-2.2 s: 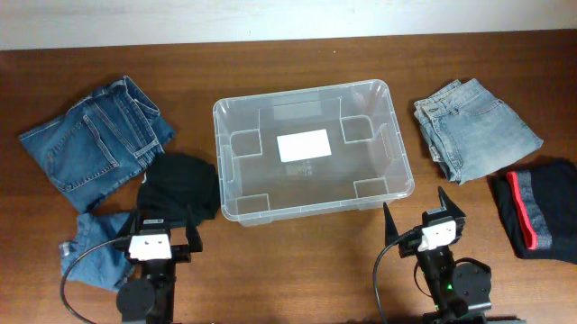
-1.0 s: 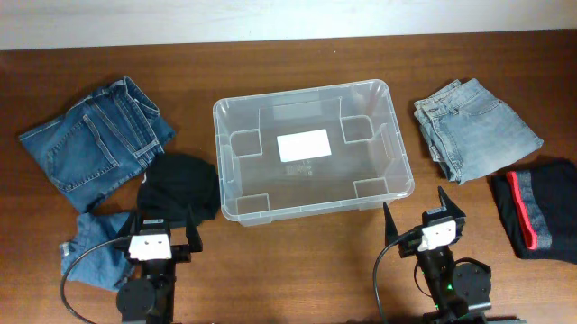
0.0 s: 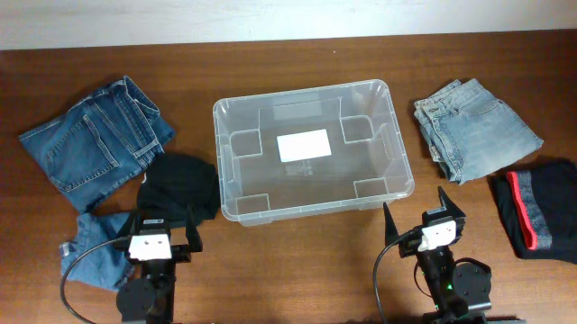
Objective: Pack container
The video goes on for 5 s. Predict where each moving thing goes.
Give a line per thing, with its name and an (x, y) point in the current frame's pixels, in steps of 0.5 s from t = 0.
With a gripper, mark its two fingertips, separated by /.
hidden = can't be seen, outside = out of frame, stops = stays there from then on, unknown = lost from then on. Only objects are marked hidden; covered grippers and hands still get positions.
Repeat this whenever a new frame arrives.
robot's right gripper: (387, 204)/(433, 191) (387, 204)/(433, 191) (387, 204)/(433, 191) (387, 204)/(433, 191) (387, 204)/(433, 191) (387, 204)/(433, 191) (387, 204)/(433, 191) (387, 204)/(433, 191) (385, 204)/(431, 191) (384, 201)/(418, 191) (440, 187)/(482, 187)

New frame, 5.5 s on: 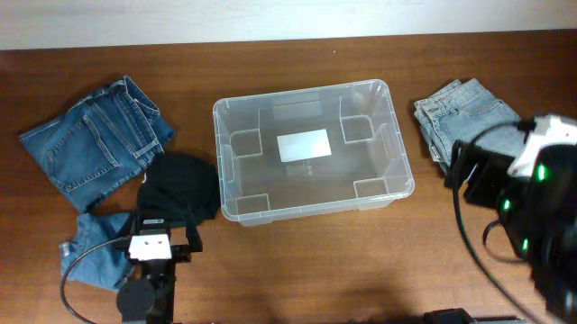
folded light blue jeans: (475, 130) (475, 130) (475, 130) (475, 130) (475, 129) (473, 129) (474, 137) (478, 151) (478, 147) (486, 153) (493, 162)
robot's right gripper: (456, 145)/(516, 160) (462, 133)/(514, 152) (484, 141)/(528, 169) (473, 140)/(499, 173) (453, 157)/(471, 189) (445, 155)/(451, 177) (448, 171)/(448, 172) (483, 201)/(483, 201) (478, 184)/(478, 184) (500, 188)/(500, 189) (488, 186)/(519, 214)

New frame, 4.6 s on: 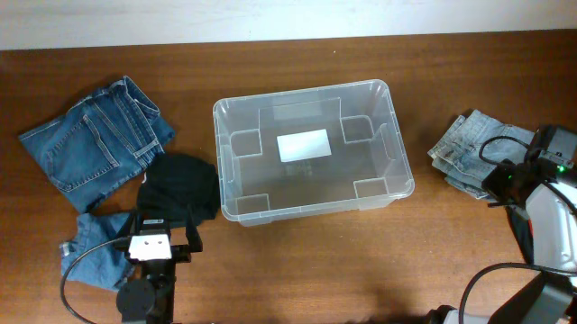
folded light blue jeans: (488, 155) (495, 163) (499, 168) (499, 168) (498, 167) (497, 165) (505, 153) (451, 60) (349, 97) (308, 134) (307, 149)
robot's right gripper: (502, 192)/(502, 192) (488, 190)/(518, 218) (519, 196)/(534, 232) (492, 196)/(509, 227) (490, 189)/(502, 211) (493, 198)/(494, 201) (506, 171)/(506, 172) (481, 55)/(481, 55) (345, 110)/(345, 109) (317, 138)/(318, 137) (316, 147)/(316, 147)

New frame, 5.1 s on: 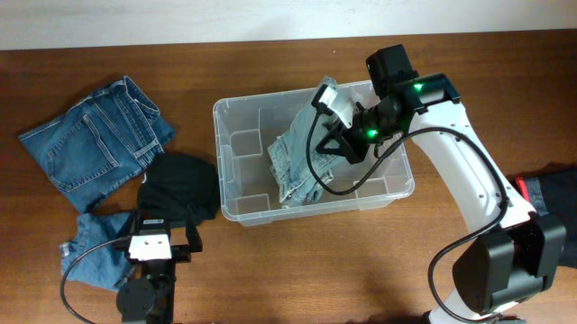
folded light blue jeans: (308, 151) (311, 149) (317, 150) (324, 152) (330, 153) (336, 155) stops
robot's right gripper: (319, 149)/(320, 148) (327, 151)/(327, 150) (334, 161)/(334, 160) (348, 165)/(361, 150) (364, 156)/(378, 145) (373, 147)/(375, 146) (371, 164)/(371, 163) (364, 175)/(365, 175) (427, 105)/(427, 105) (520, 161)/(559, 172) (488, 214)/(535, 222)

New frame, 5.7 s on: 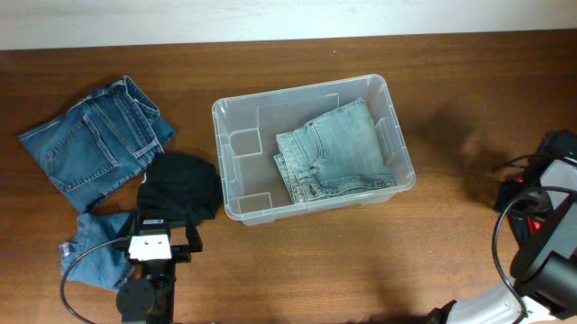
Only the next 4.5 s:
black garment with red and grey waistband: (549, 215) (550, 215) (549, 214) (518, 183) (517, 179) stops
robot's right gripper: (509, 214)/(555, 228) (497, 200)/(535, 223) (492, 195)/(528, 217) (449, 163)/(485, 176) (459, 168)/(502, 175) (466, 171)/(509, 176) (467, 171)/(506, 174) (468, 171)/(509, 178) (479, 171)/(507, 176) (487, 175)/(502, 178)

